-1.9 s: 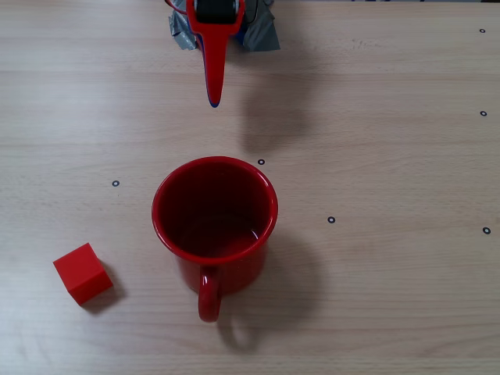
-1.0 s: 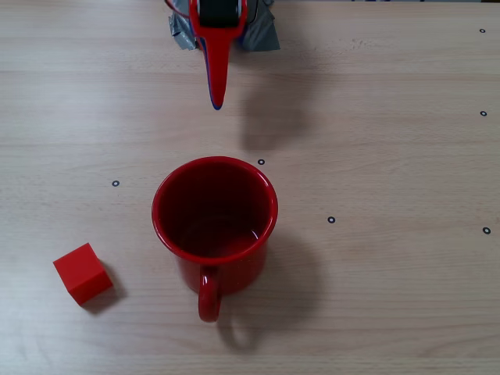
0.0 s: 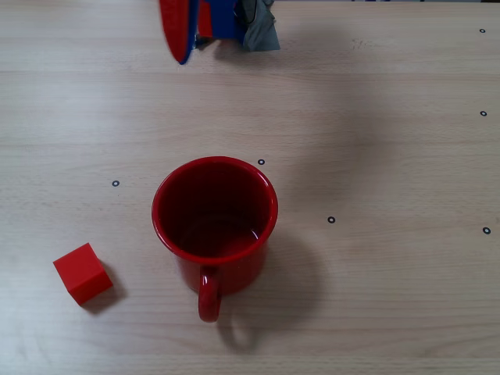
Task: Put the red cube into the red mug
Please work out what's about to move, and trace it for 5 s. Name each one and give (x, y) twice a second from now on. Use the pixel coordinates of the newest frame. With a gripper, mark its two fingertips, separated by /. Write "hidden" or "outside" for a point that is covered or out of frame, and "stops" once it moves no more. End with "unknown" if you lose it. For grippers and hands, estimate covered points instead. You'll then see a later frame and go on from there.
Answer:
red cube: (83, 273) (83, 273) (83, 273) (83, 273) (83, 273) (83, 273) (83, 273) (83, 273) (88, 272) (79, 269) (63, 230)
red and blue gripper: (180, 61)/(183, 63) (109, 94)/(117, 95) (78, 149)/(86, 150) (49, 202)/(73, 191) (32, 240)/(93, 207) (33, 266)/(109, 225) (46, 280)/(113, 240) (59, 294)/(117, 255) (66, 295)/(115, 260) (60, 291)/(104, 261) (46, 247)/(88, 224)

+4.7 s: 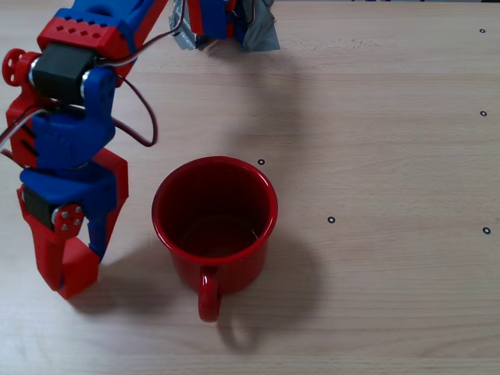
red cube: (72, 267) (56, 197) (40, 128) (46, 73) (137, 81) (201, 106) (210, 162) (218, 218) (240, 241) (237, 235) (237, 235)
red and blue gripper: (56, 288)/(97, 261) (38, 212)/(80, 192) (19, 135)/(63, 124) (27, 77)/(67, 71) (136, 92)/(154, 81) (211, 118)/(212, 104) (215, 168)/(216, 152) (220, 217)/(219, 201) (208, 244)/(209, 213) (199, 221)/(202, 192) (192, 118)/(195, 110)

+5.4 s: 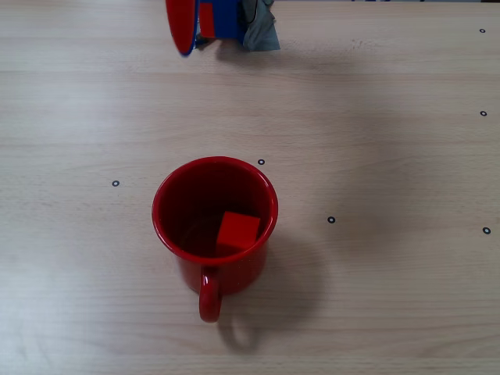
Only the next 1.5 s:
red and blue gripper: (184, 52)/(186, 55) (190, 15)/(191, 20) (209, 78)/(209, 81) (216, 102)/(216, 104)

